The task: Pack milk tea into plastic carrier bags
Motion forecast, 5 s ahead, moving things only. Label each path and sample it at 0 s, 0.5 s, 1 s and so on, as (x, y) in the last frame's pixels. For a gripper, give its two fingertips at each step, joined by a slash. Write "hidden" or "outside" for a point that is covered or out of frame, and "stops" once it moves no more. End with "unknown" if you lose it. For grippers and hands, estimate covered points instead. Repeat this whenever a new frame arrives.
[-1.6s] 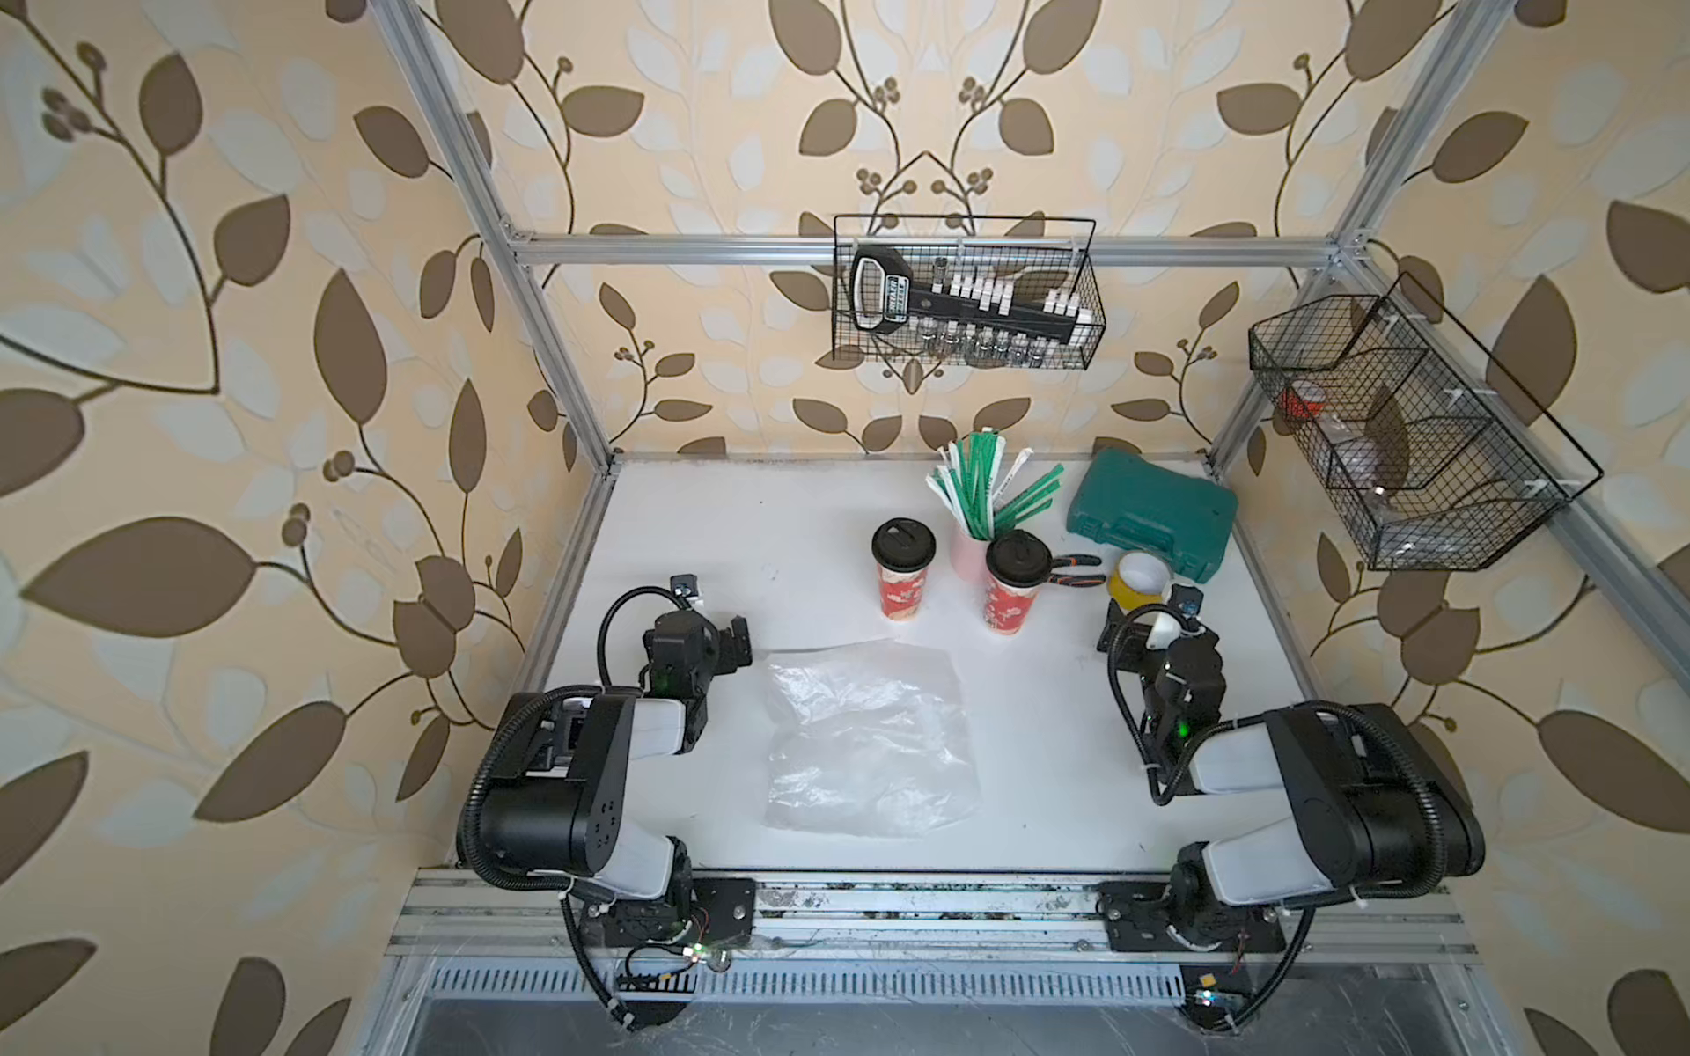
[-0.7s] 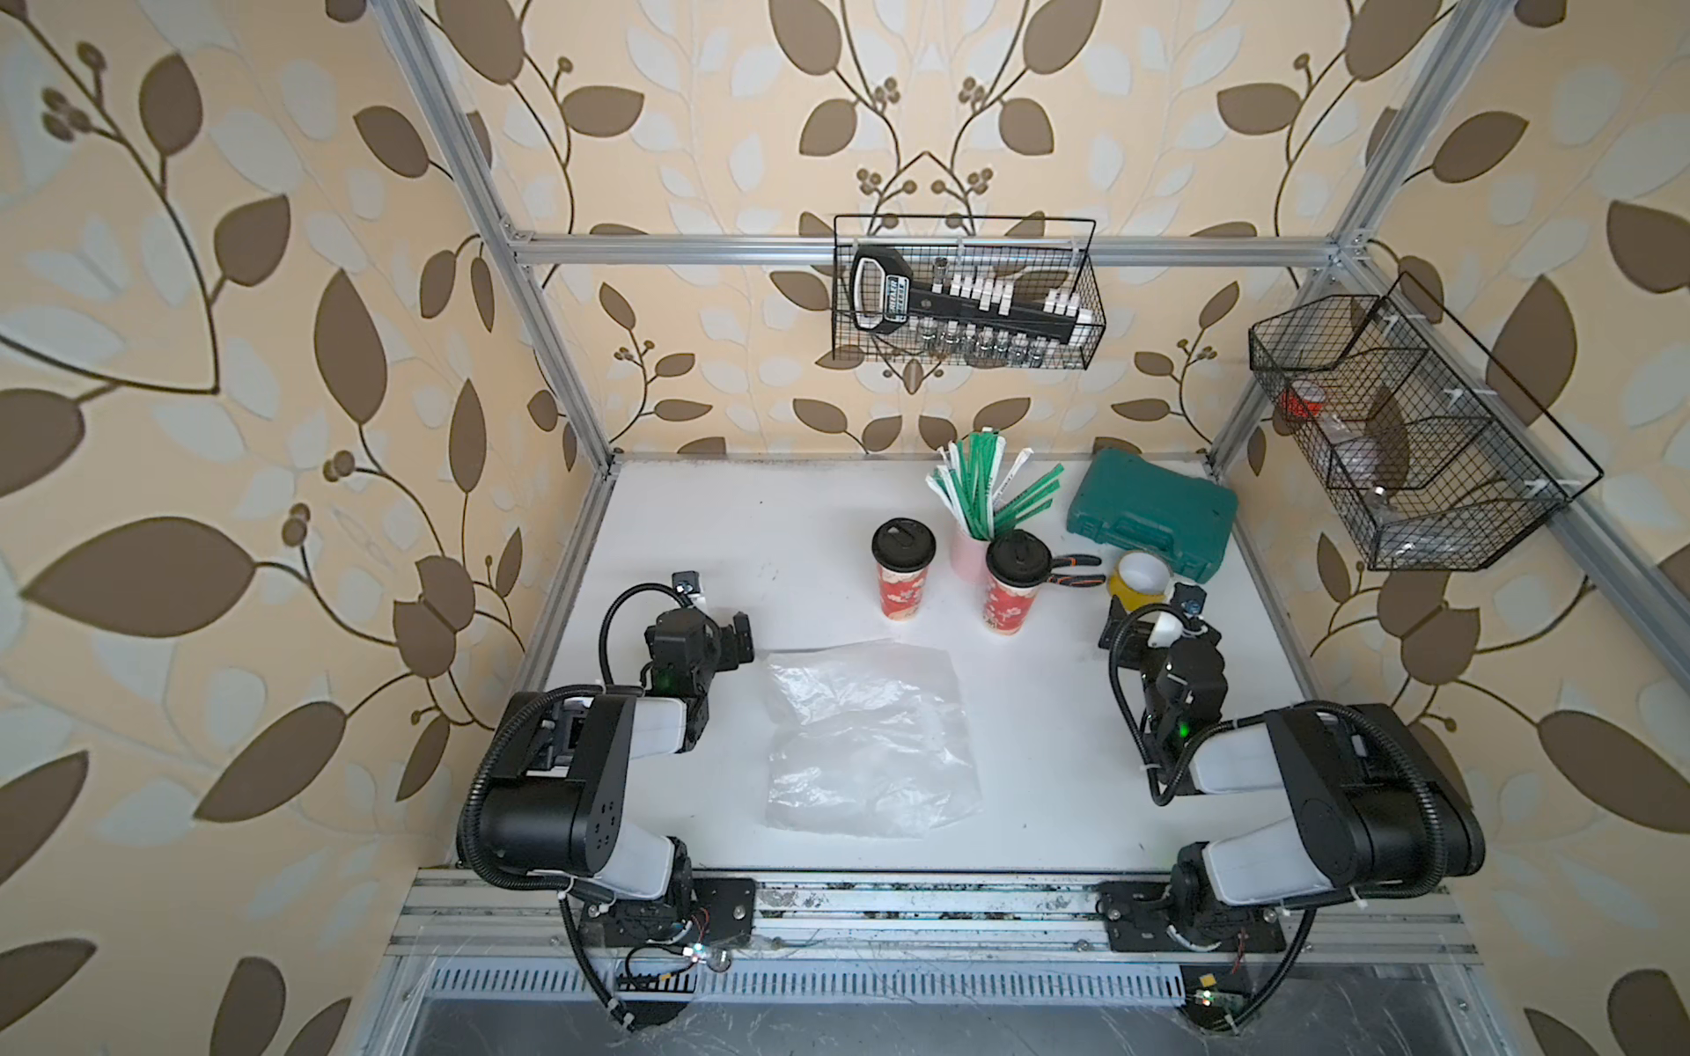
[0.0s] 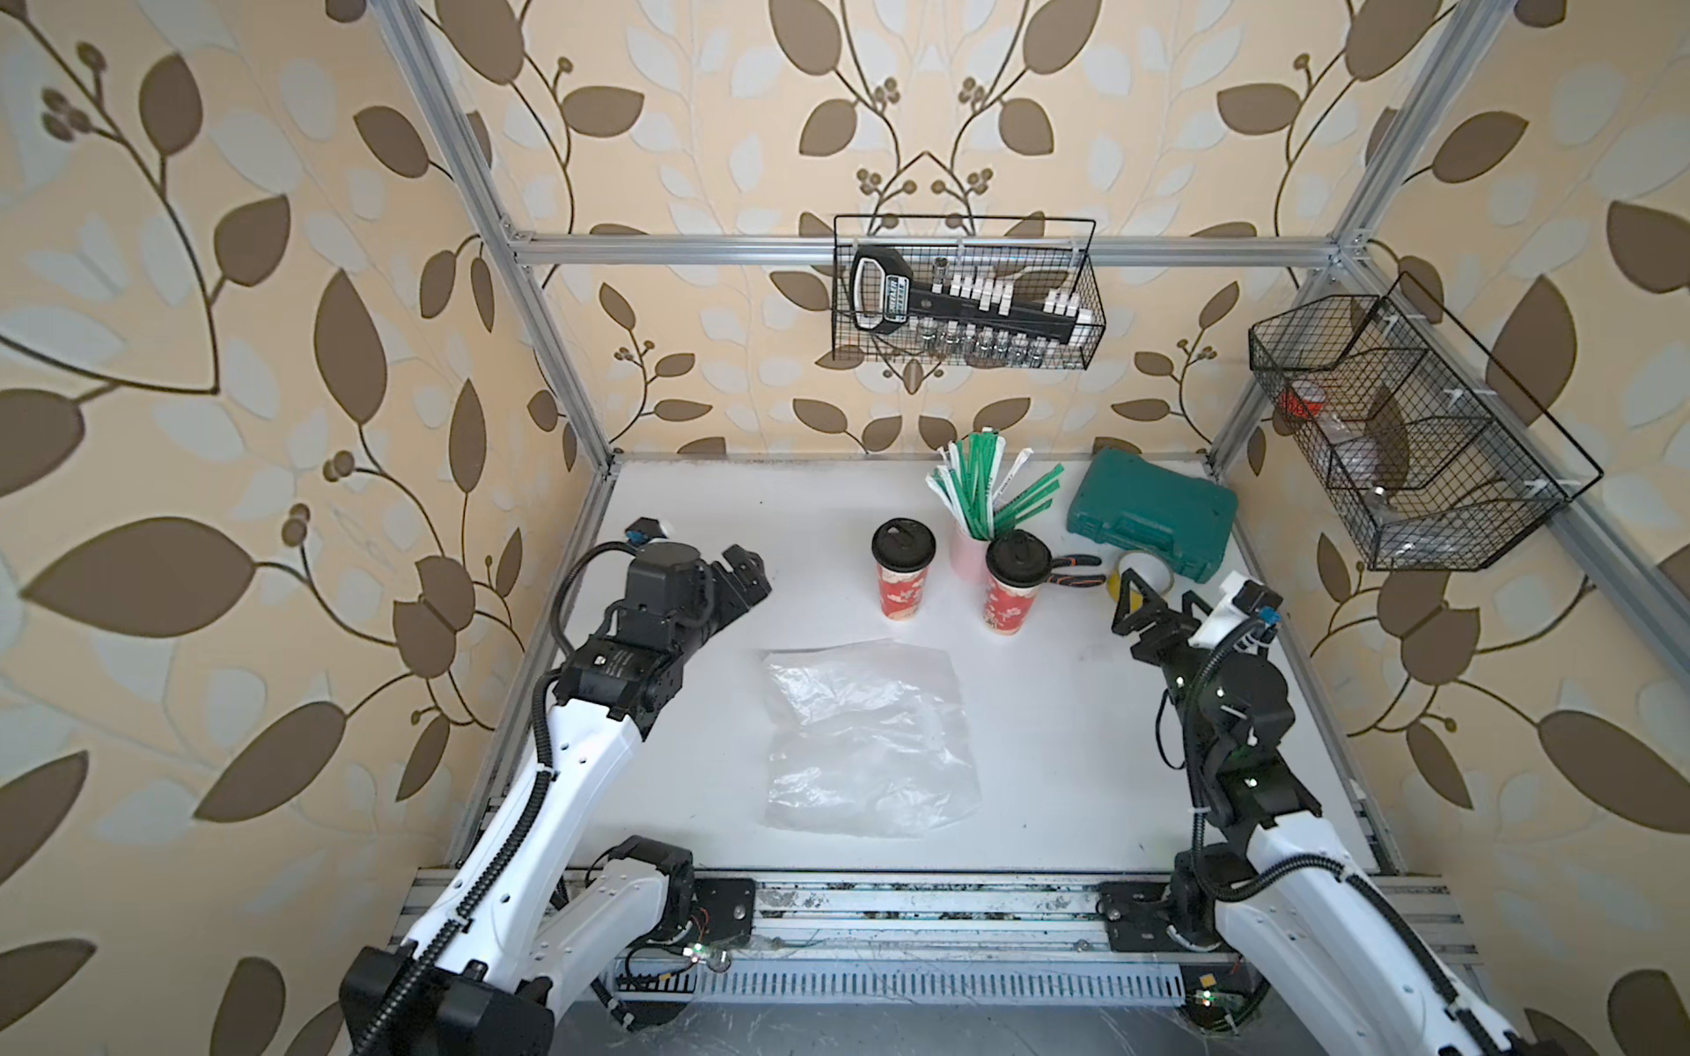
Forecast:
clear plastic carrier bag: (869, 739) (869, 739) (869, 739) (869, 739) (878, 734) (907, 721) (923, 701) (947, 671) (930, 666) stops
robot's left gripper: (707, 601)/(763, 561) (881, 691)/(928, 690) (934, 707)/(983, 710) (942, 719)/(968, 720) (955, 711)/(957, 711) (957, 654)/(960, 654) (960, 648)/(962, 648) (916, 638)/(919, 637) (872, 656)/(873, 656) stops
robot's right gripper: (1127, 574)/(1182, 595) (1082, 620)/(1131, 645) (1083, 636)/(1132, 661) (1090, 638)/(1138, 664) (1066, 646)/(1109, 668) (996, 671)/(1034, 677) (990, 676)/(1019, 679) (1000, 629)/(1002, 629) (987, 616)/(989, 615) (971, 625)/(987, 620) (997, 572)/(1066, 560)

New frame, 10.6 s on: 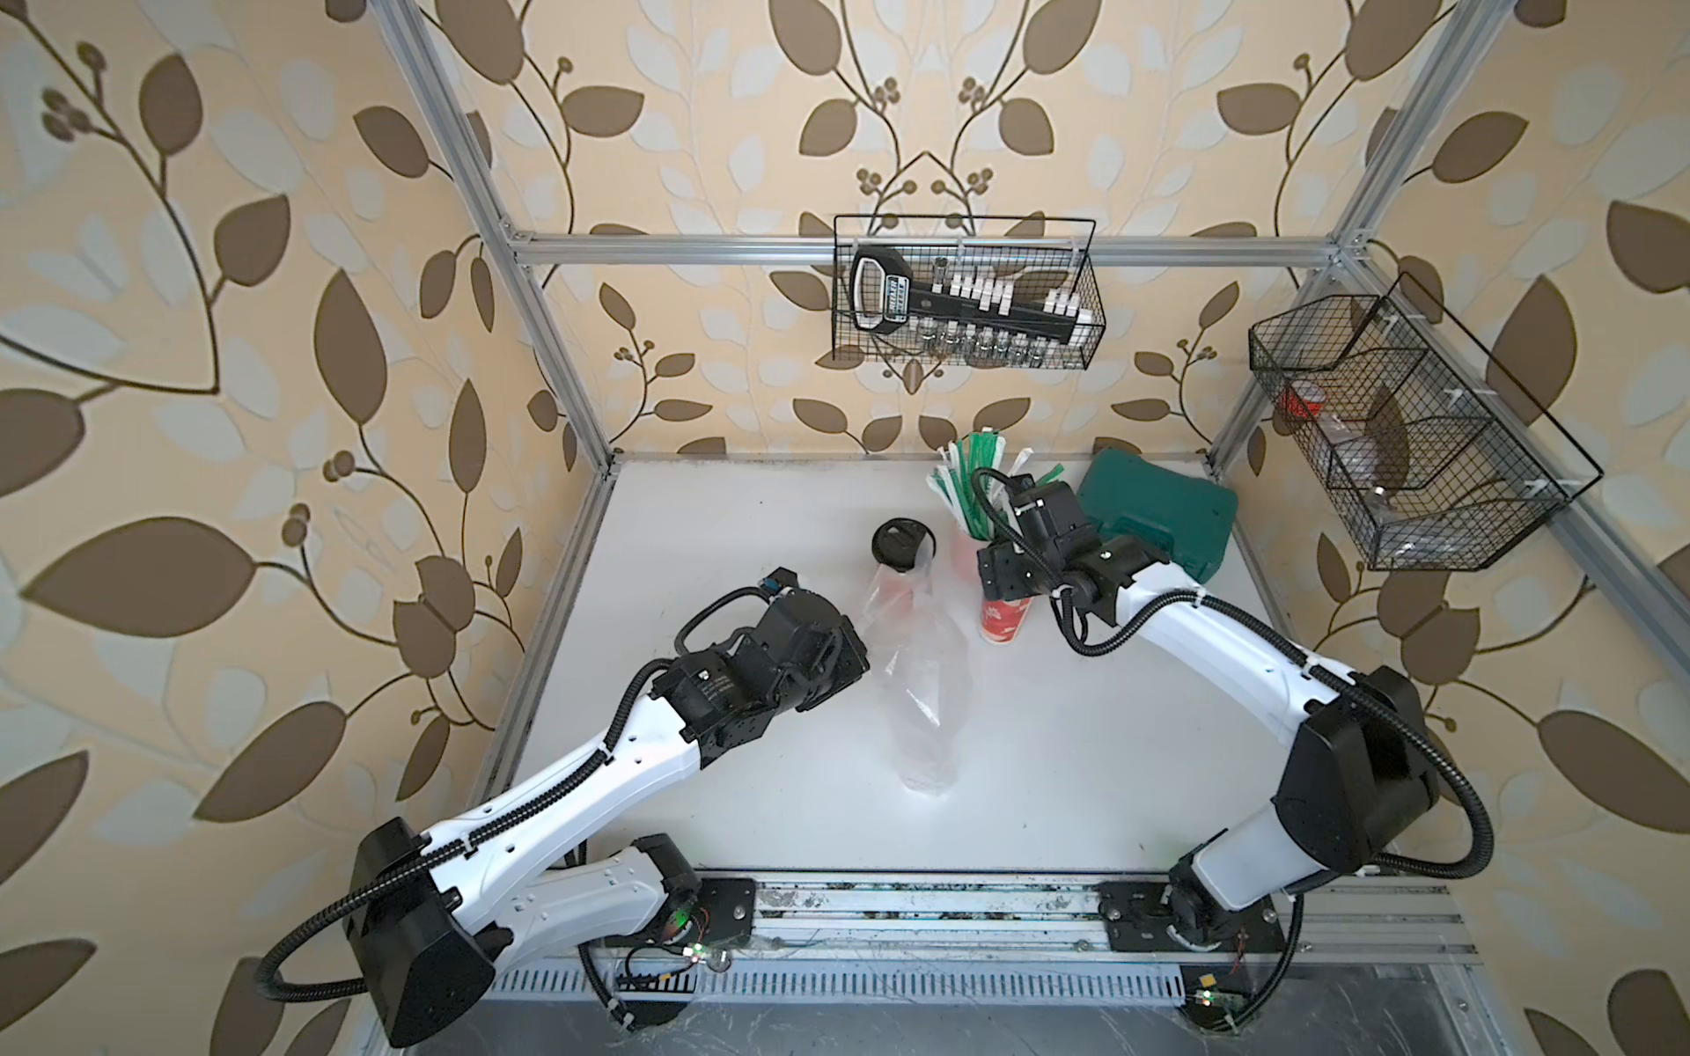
red milk tea cup with black lid: (1006, 586) (982, 569) (956, 554) (946, 568) (933, 578) (935, 579) (942, 594) (945, 620) (951, 631) (932, 649) (914, 649)
robot's right gripper: (983, 569)/(1039, 558) (975, 524)/(1040, 497) (941, 559)/(1001, 515) (935, 578)/(991, 532) (926, 584)/(978, 535) (925, 578)/(981, 533) (933, 594)/(989, 551) (925, 624)/(975, 577) (934, 631)/(983, 586) (913, 648)/(955, 602) (898, 644)/(941, 601)

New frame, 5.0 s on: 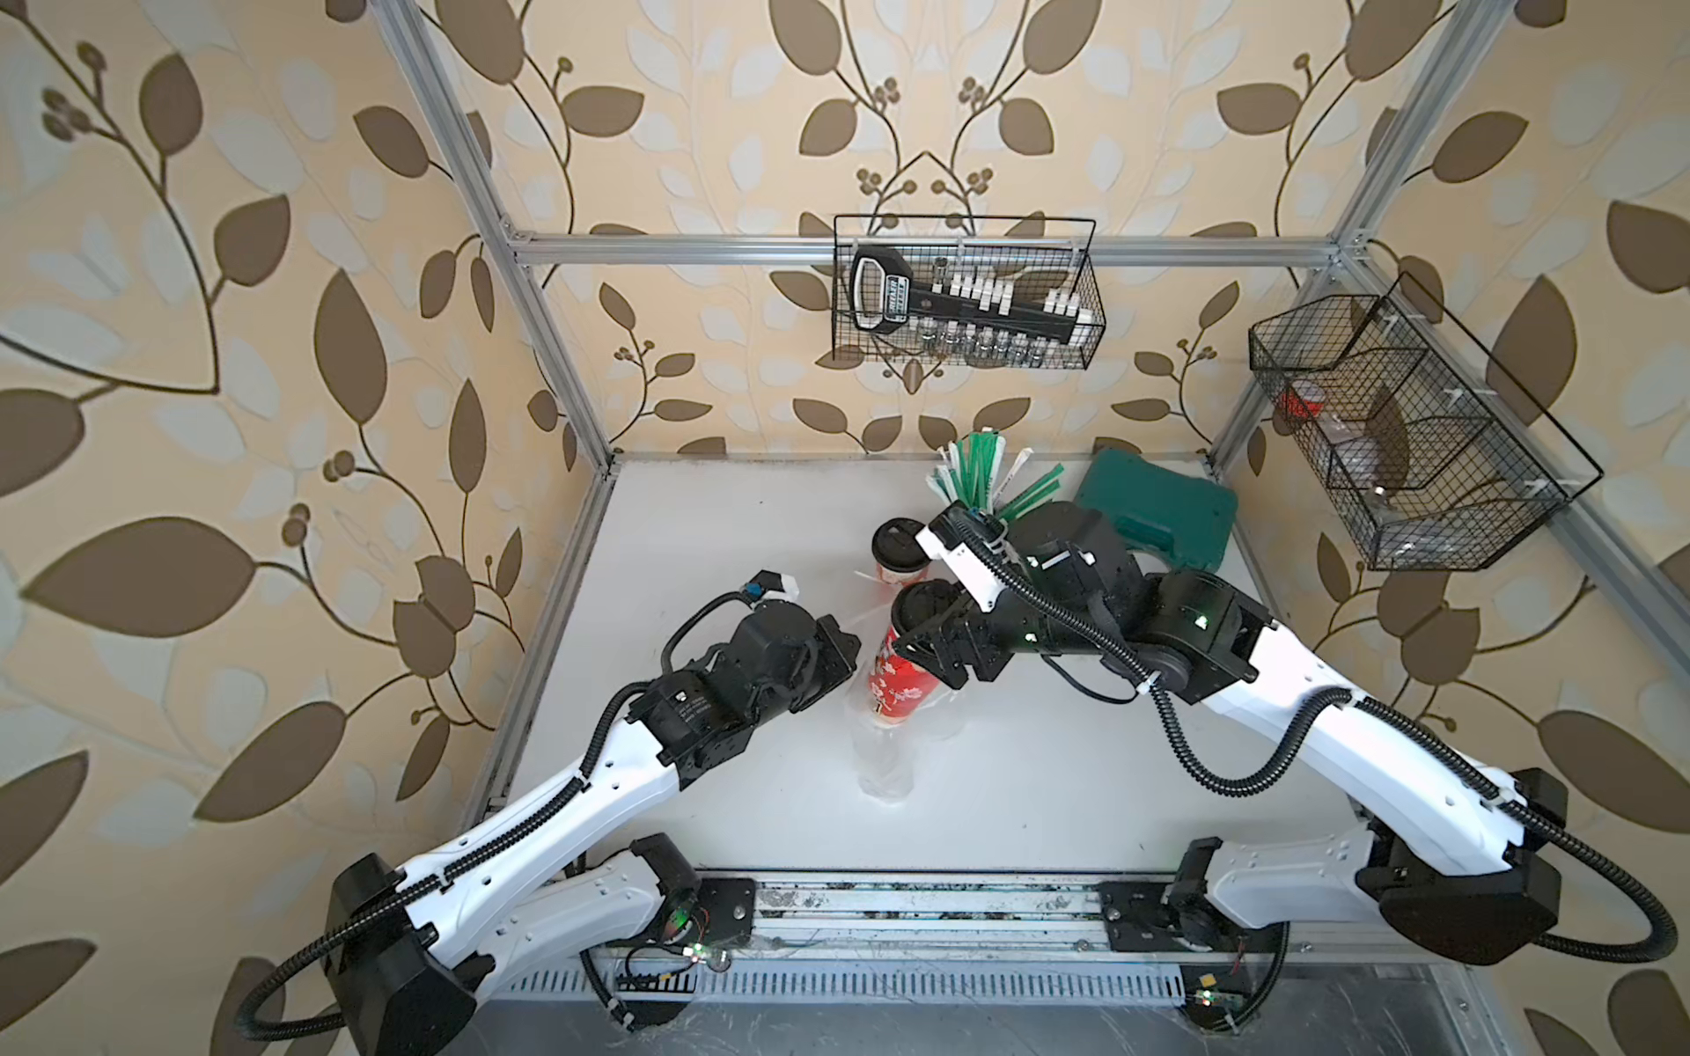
red milk tea cup with black lid: (914, 649) (937, 634) (921, 629) (921, 630) (914, 598) (906, 569) (899, 567) (889, 578) (879, 590) (868, 599) (861, 601)
robot's left gripper: (855, 642)/(857, 641) (853, 640)/(855, 639) (852, 639)/(854, 638) (851, 642)/(853, 641) (851, 642)/(853, 641) (850, 641)/(851, 640) (847, 640)/(848, 639) (837, 641)/(839, 640) (833, 647)/(835, 646) stops
robot's right gripper: (898, 644)/(941, 602) (920, 633)/(968, 589) (903, 620)/(951, 578) (905, 630)/(952, 598) (916, 576)/(969, 544) (896, 552)/(952, 525) (883, 558)/(938, 531) (877, 564)/(934, 533) (852, 586)/(906, 553) (842, 600)/(894, 566) (831, 598)/(884, 567)

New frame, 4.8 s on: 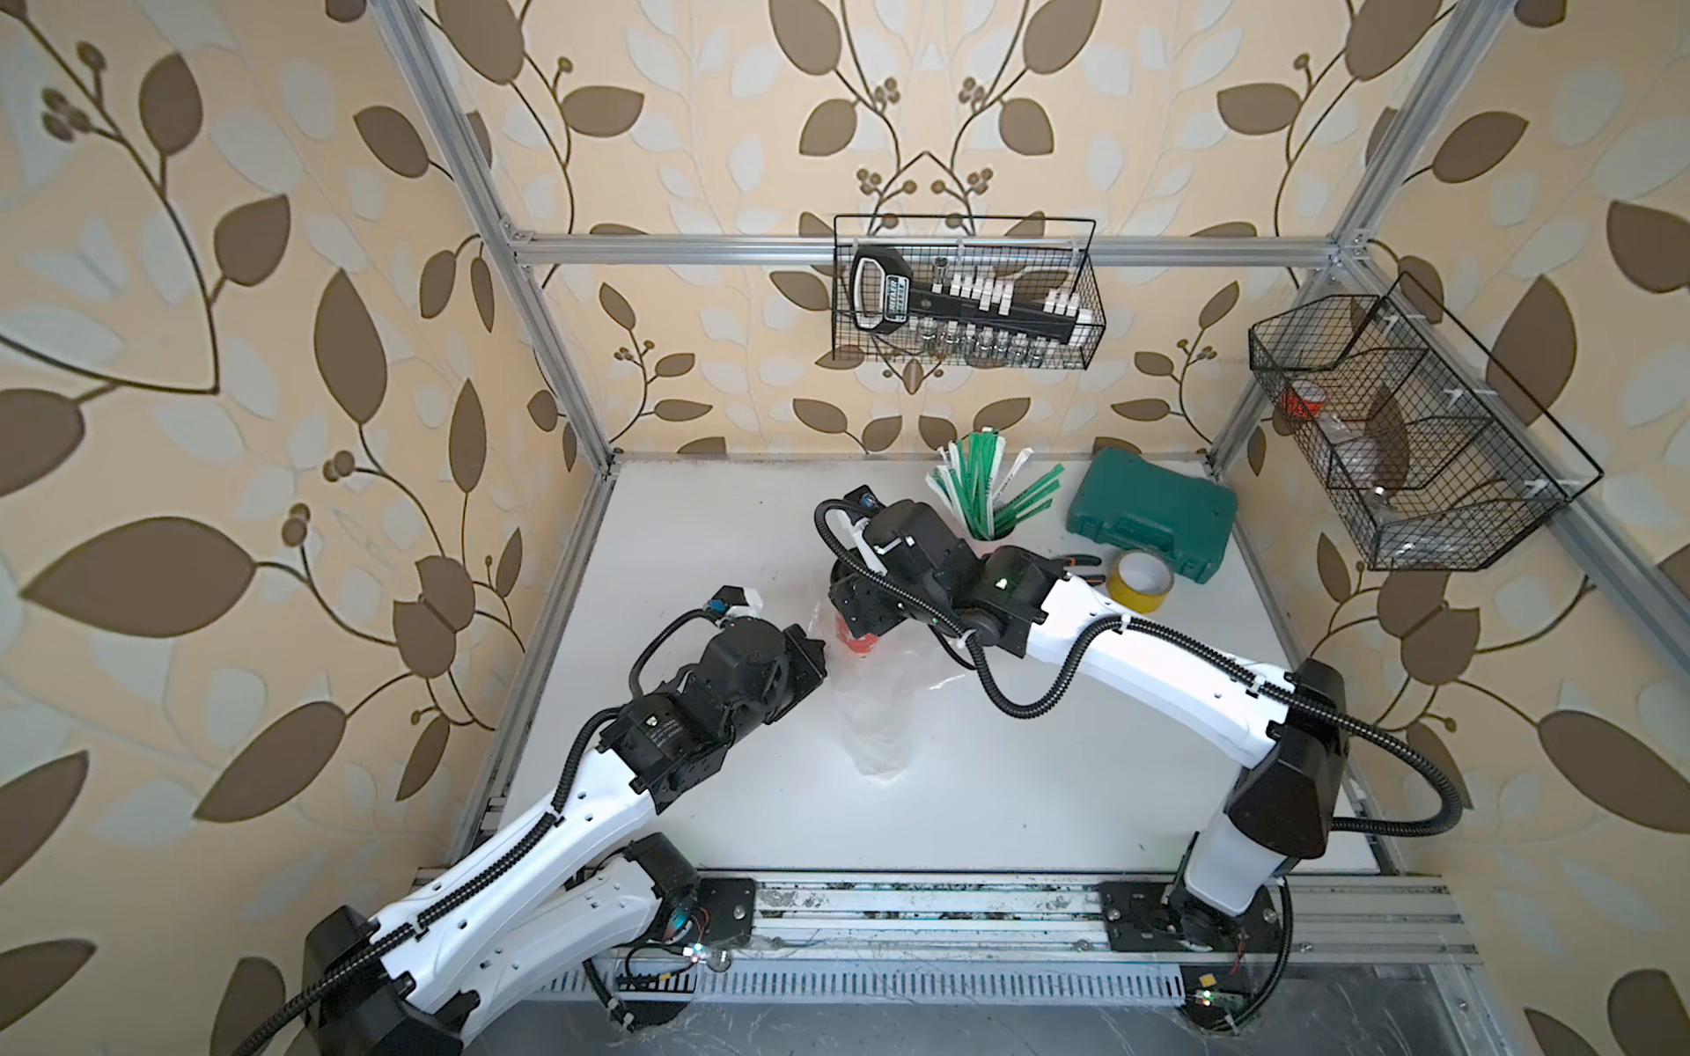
red milk tea cup with black lid: (863, 599) (858, 605) (855, 607) (855, 614) (854, 623) (853, 628) stops
robot's right gripper: (835, 595)/(888, 563) (828, 601)/(880, 571) (826, 605)/(878, 575) (825, 619)/(875, 589) (822, 623)/(872, 594) (821, 627)/(873, 598) (819, 626)/(877, 593) (820, 600)/(881, 567) (888, 561)/(948, 535) (895, 602)/(923, 589) (899, 596)/(901, 595)

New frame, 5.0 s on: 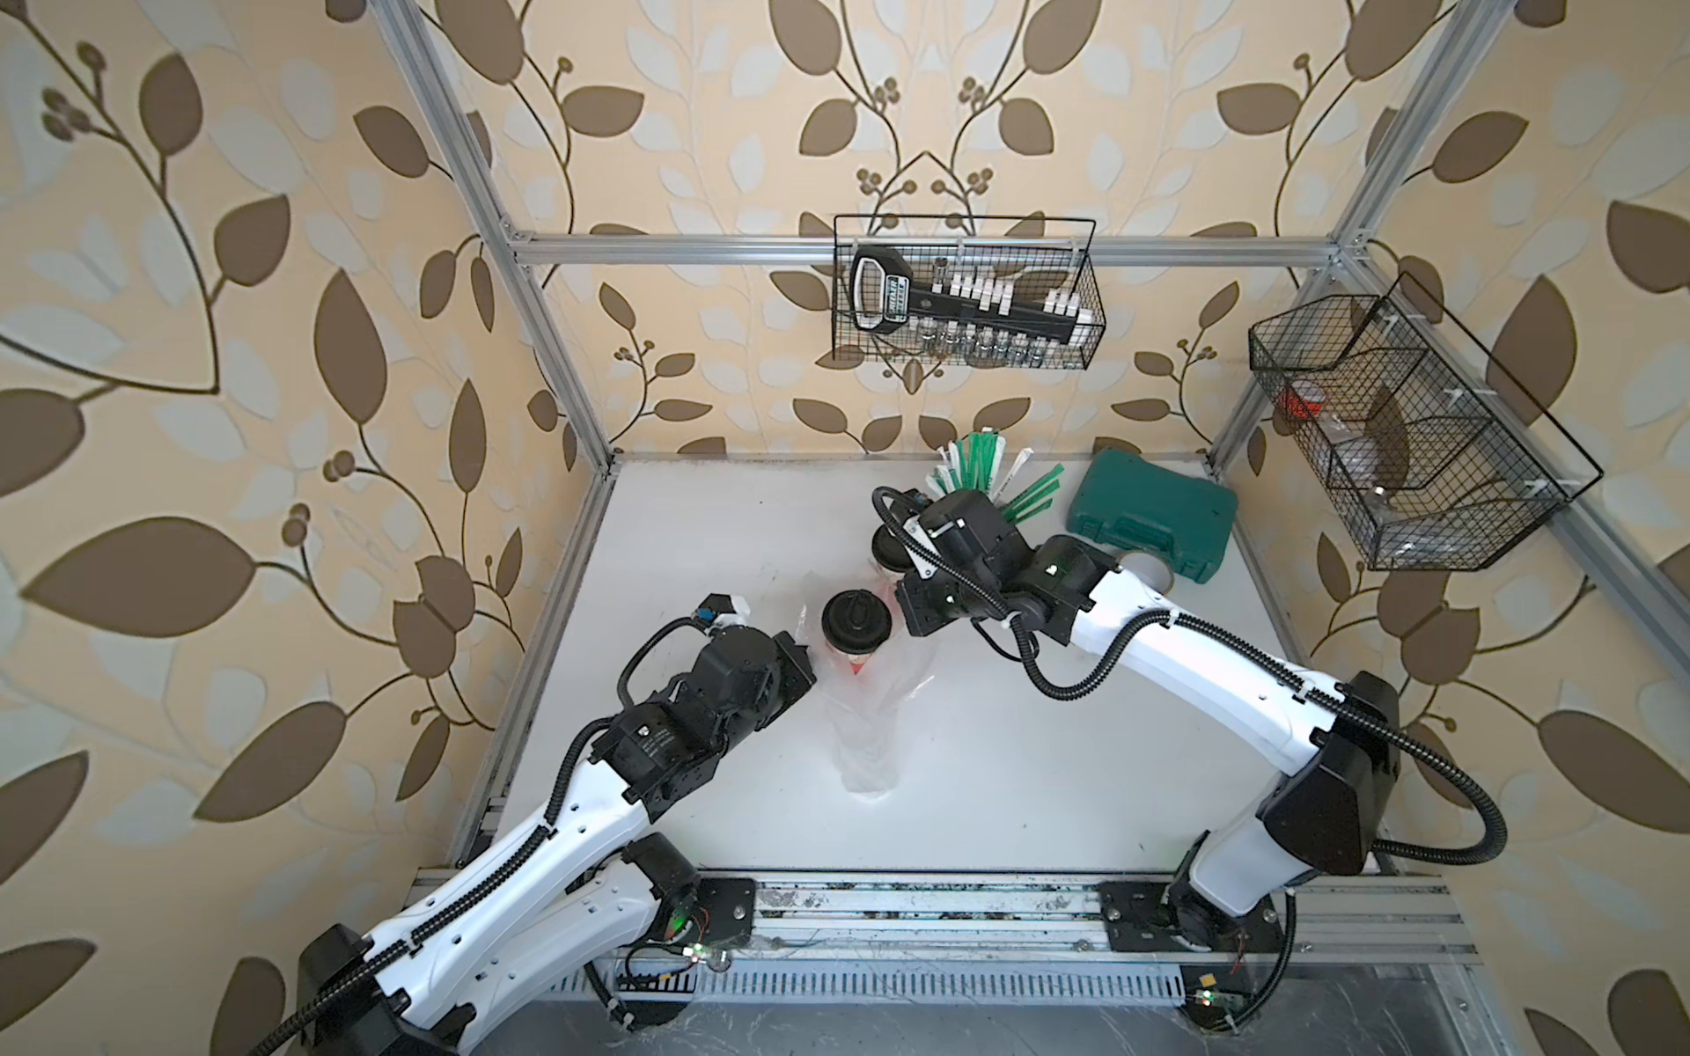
robot's right gripper: (899, 596)/(901, 595) (891, 577)/(893, 576) (890, 586)/(892, 585) (881, 574)/(915, 558) (907, 565)/(968, 540) (878, 554)/(938, 532) stops

